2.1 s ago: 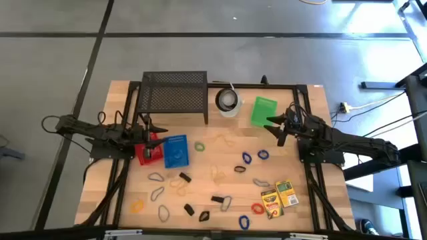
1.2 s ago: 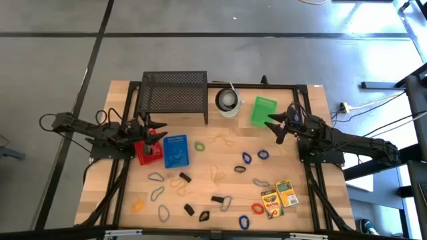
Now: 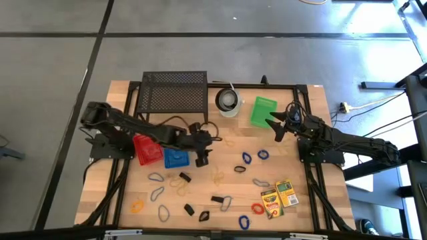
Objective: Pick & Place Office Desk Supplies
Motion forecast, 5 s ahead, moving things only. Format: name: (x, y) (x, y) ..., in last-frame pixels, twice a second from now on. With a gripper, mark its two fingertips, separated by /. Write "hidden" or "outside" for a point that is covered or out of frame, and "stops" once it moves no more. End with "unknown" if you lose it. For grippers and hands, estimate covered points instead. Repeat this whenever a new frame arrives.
robot's left gripper: (210, 141)/(212, 150) (201, 147)/(203, 156) (201, 146)/(202, 155) (200, 150)/(201, 157) (201, 153)/(201, 153) (204, 145)/(204, 145) (168, 140)/(168, 140) (149, 148)/(149, 149) (150, 150)/(151, 150) (152, 151)/(154, 153) (152, 149)/(157, 152)

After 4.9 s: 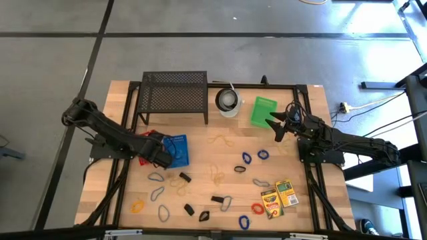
gray hair tie: (157, 194) (157, 194) hidden hidden hidden (195, 183) (212, 166) (220, 138) hidden hidden hidden
robot's left gripper: (149, 148)/(154, 151) (173, 170)/(176, 174) (161, 190)/(166, 194) (159, 191)/(163, 194) (161, 192)/(161, 192) (191, 186)/(191, 186) (219, 168)/(219, 169) (219, 139)/(219, 139) (188, 143)/(188, 143) (179, 149)/(179, 149) (178, 152)/(178, 152)

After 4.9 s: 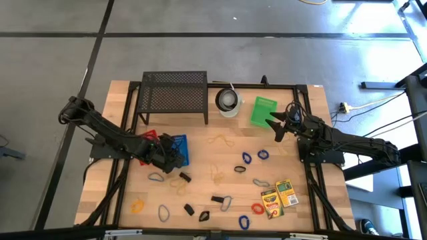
gray hair tie: (156, 177) (156, 177) (156, 177) hidden hidden hidden hidden hidden (201, 170) hidden hidden
robot's left gripper: (178, 152)/(178, 152) (178, 153)/(178, 153) (179, 154)/(183, 157) (167, 182)/(168, 187) (161, 183)/(163, 188) (160, 178)/(162, 183) (161, 181)/(161, 182) (167, 185)/(167, 185) (198, 178)/(198, 178) (217, 146)/(217, 146) (217, 146)/(217, 146)

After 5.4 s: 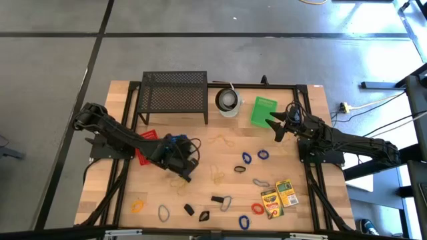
orange hair tie: (137, 206) (137, 206) (137, 206) (137, 206) (137, 206) (137, 206) hidden hidden hidden hidden (202, 161)
robot's left gripper: (190, 148)/(190, 148) (174, 146)/(174, 146) (175, 155)/(175, 155) (173, 158)/(176, 160) (159, 185)/(163, 188) (146, 208)/(152, 211) (139, 208)/(145, 211) (143, 208)/(148, 211) (149, 206)/(149, 207) (161, 188)/(161, 188) (206, 159)/(206, 160)

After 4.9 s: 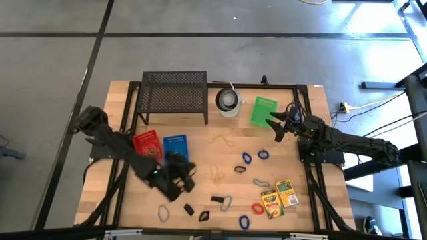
orange hair tie: (195, 165) (229, 147) (228, 154) hidden hidden hidden hidden hidden (151, 149) stops
robot's left gripper: (197, 164)/(197, 165) (230, 148)/(230, 149) (227, 155)/(228, 156) (193, 149)/(193, 149) (154, 142)/(155, 143) (151, 147)/(152, 148) (150, 144)/(155, 146) (184, 168)/(187, 171) (168, 205)/(172, 208) (160, 204)/(163, 209) (161, 204)/(161, 205)

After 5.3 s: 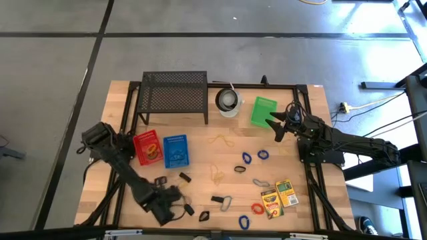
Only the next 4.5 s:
gray hair tie: hidden (205, 181) (240, 165) (243, 156) hidden hidden hidden hidden hidden (177, 158)
robot's left gripper: (172, 200)/(172, 201) (208, 175)/(208, 175) (240, 159)/(240, 159) (240, 150)/(240, 150) (203, 142)/(203, 142) (175, 148)/(175, 148) (174, 154)/(174, 154) (174, 154)/(175, 155) (182, 153)/(186, 157) (191, 182)/(193, 187)

